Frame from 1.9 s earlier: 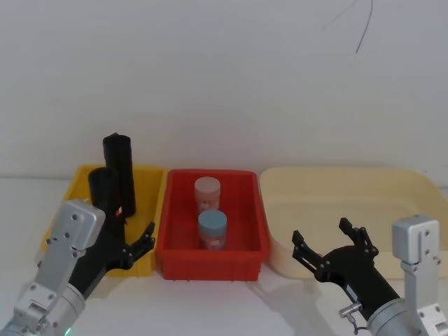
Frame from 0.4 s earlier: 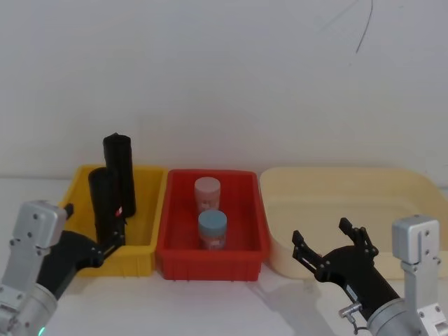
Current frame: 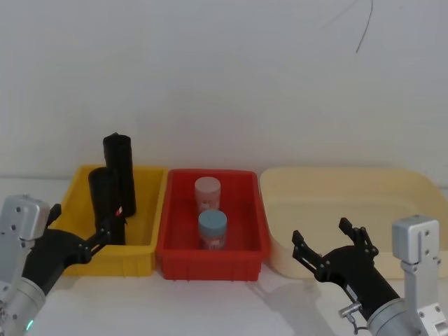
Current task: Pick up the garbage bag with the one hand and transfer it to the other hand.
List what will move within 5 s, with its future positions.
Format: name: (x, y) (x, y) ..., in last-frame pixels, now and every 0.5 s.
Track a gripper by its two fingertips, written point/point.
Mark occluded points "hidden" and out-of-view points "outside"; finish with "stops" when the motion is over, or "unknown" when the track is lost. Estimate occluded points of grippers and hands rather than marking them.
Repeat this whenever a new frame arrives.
black garbage bag roll: (108, 208) (108, 208) (108, 208) (108, 208) (106, 207) (111, 195) (133, 164) (174, 177) (203, 205) (213, 212) (221, 216)
left gripper: (57, 207)/(106, 225) (69, 202)/(115, 218) (72, 191)/(118, 207) (79, 182)/(122, 195) (90, 184)/(116, 195) (88, 174)/(116, 183) (104, 141)/(130, 153) (146, 153)/(170, 168) (179, 176)/(201, 199) (191, 183)/(211, 204) (198, 186)/(218, 208)
right gripper: (296, 234)/(344, 221) (296, 234)/(344, 221) (296, 234)/(344, 221) (296, 234)/(344, 221) (296, 234)/(344, 221) (296, 234)/(344, 221) (296, 234)/(344, 221) (296, 234)/(344, 221) (296, 234)/(344, 221) (286, 245)/(332, 227) (273, 264)/(316, 239)

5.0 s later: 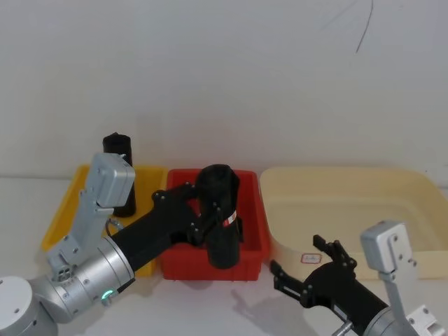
right gripper: (273, 264)/(316, 239) (258, 272)/(297, 242) (241, 268)/(277, 234) (233, 269)/(264, 231) (222, 264)/(251, 226) (210, 254)/(239, 221) (200, 251)/(231, 221) (195, 248)/(227, 220) (189, 248)/(221, 221) (185, 247)/(217, 220) (188, 244)/(213, 224)

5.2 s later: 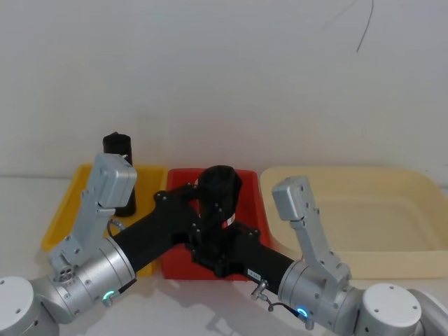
black garbage bag roll: (219, 217) (221, 218) (240, 208) (289, 190) (348, 191) (375, 205) (381, 216) stops
left gripper: (199, 187)/(219, 208) (201, 186)/(223, 207) (201, 178)/(234, 206) (201, 175)/(239, 206) (201, 174)/(239, 206) (189, 171)/(229, 200) (170, 165)/(211, 191) (112, 155)/(167, 177) (76, 162)/(124, 178) (62, 164)/(109, 179) (58, 165)/(106, 178)
right gripper: (190, 243)/(212, 227) (199, 241)/(216, 228) (220, 229)/(237, 216) (266, 208)/(287, 195) (325, 189)/(353, 178) (351, 177)/(386, 165) (353, 167)/(396, 153) (314, 165)/(356, 147) (263, 188)/(301, 166) (234, 207)/(269, 184) (214, 220)/(247, 198)

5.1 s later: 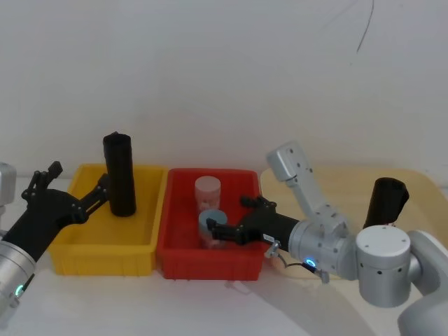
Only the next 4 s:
small jar with blue lid: (213, 230) (213, 230) (213, 229) (214, 227) (218, 219) (238, 193) (277, 173) (294, 195) (311, 218)
right gripper: (209, 223)/(243, 200) (203, 228)/(236, 206) (203, 228)/(233, 208) (205, 225)/(230, 209) (208, 214)/(230, 200) (229, 187)/(252, 173) (269, 164)/(295, 152) (291, 175)/(323, 162) (313, 185)/(351, 172)

